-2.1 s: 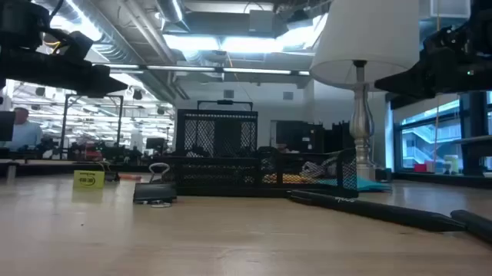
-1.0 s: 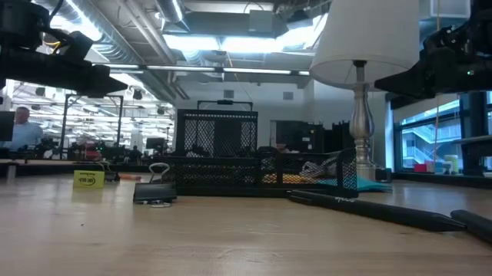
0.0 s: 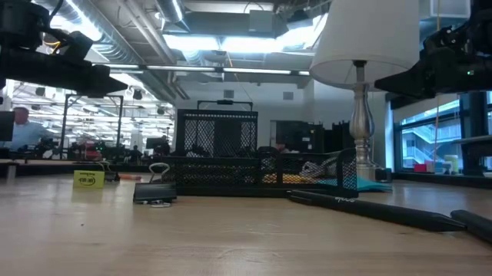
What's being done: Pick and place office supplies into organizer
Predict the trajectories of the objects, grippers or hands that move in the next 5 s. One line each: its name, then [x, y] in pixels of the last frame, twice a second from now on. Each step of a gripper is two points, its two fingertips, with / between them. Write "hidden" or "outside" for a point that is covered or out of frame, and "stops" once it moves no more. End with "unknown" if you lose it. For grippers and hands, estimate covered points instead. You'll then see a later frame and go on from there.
robot's left gripper: [126, 87]/[126, 88] [126, 87]/[126, 88] [126, 87]/[126, 88] [126, 87]/[126, 88] [126, 87]/[126, 88] [126, 87]/[126, 87] [126, 86]/[128, 86] [127, 85]/[133, 85] [134, 42]/[133, 38] [147, 10]/[143, 7] outside
robot's right gripper: [374, 84]/[374, 85] [374, 84]/[374, 85] [374, 84]/[374, 85] [374, 84]/[374, 85] [374, 84]/[374, 85] [374, 83]/[374, 85] [374, 83]/[374, 85] [374, 84]/[374, 86] [374, 84]/[374, 85] [374, 74]/[374, 76] [375, 73]/[374, 74]

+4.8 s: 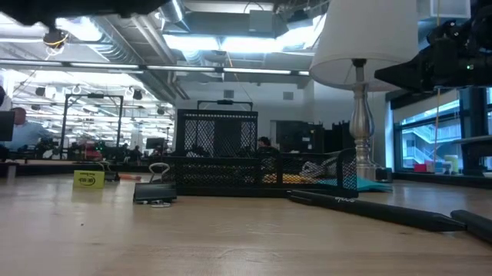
robot's left gripper: outside outside outside [224, 2]/[220, 5] [214, 34]/[205, 42] [188, 107]/[173, 123] [185, 128]/[172, 146] [177, 162]/[165, 183] [173, 174]/[162, 195] [172, 175]/[162, 194] [169, 180]/[165, 188]
robot's right gripper: [375, 73]/[374, 75] [375, 73]/[374, 75] [374, 76]/[374, 78] [374, 81]/[374, 83] [374, 87]/[374, 88] stops

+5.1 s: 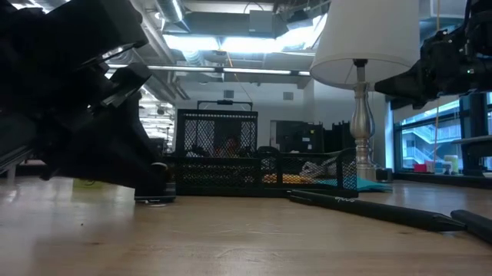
black binder clip: [155, 188] [153, 176] [189, 124] [209, 117] [198, 153] [196, 172] [197, 176] stops
robot's left gripper: [169, 181]/[166, 187] [171, 164]/[170, 164] [204, 70]/[204, 70] [223, 111]/[223, 111] [213, 142]/[213, 142] [210, 155]/[210, 155] [211, 144]/[211, 147] [170, 94]/[165, 94] [117, 124]/[108, 129] [115, 143]/[103, 149] [111, 147]/[101, 153]

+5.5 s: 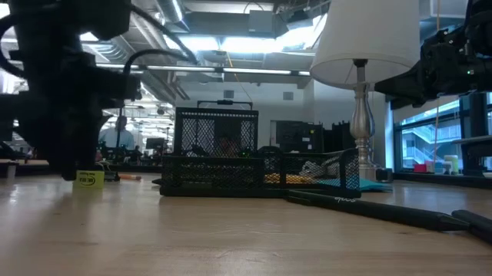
small yellow box: [88, 179] [88, 179] [88, 179] [87, 179] [95, 172] [148, 133] [194, 122] [199, 144] [198, 145] [198, 145] [192, 182]
robot's left gripper: [89, 173]/[74, 181] [102, 176]/[88, 183] [99, 176]/[87, 183] [91, 186]/[83, 190] [98, 181]/[97, 182] [158, 134]/[157, 134] [207, 124]/[207, 124] [205, 153]/[205, 153] stops

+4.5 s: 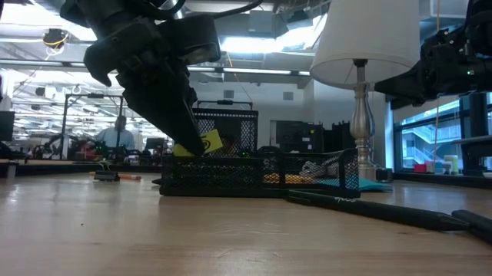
small yellow box: [198, 145] [192, 182] stops
black binder clip: [106, 175] [106, 175] [106, 175] [106, 175] [106, 175] [106, 175] [106, 175] [106, 175] [111, 172] [115, 170] [115, 155]
robot's left gripper: [203, 154]/[202, 153] [204, 154]/[203, 153] [201, 142]/[200, 141] [128, 132]/[125, 132] [99, 156]/[93, 163] [112, 151]/[106, 161] [107, 165]/[100, 176] [106, 168]/[101, 176] [104, 171]/[104, 172] [116, 166]/[116, 166] [112, 149]/[112, 149]

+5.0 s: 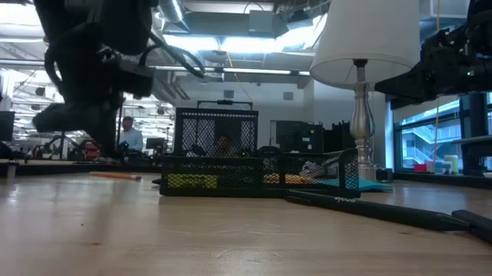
small yellow box: [192, 182] [192, 182] [192, 182] [192, 182] [192, 182] [197, 182] [205, 182] stops
black binder clip: [115, 155] [138, 109] [165, 67] [197, 24] [224, 48] [231, 116] [229, 149] [229, 150] [240, 168] [244, 176] [244, 176]
black mesh desk organizer: [254, 159] [254, 159] [254, 159] [254, 159] [254, 159] [258, 159] [266, 159] stops
robot's left gripper: [112, 149]/[112, 149] [137, 102]/[137, 102] [162, 62]/[162, 62] outside [220, 45]/[220, 45] [227, 118]/[227, 118] [224, 144]/[224, 144] [223, 145]/[224, 144] [224, 144]/[225, 143] [214, 65]/[212, 62] [158, 85]/[158, 86]

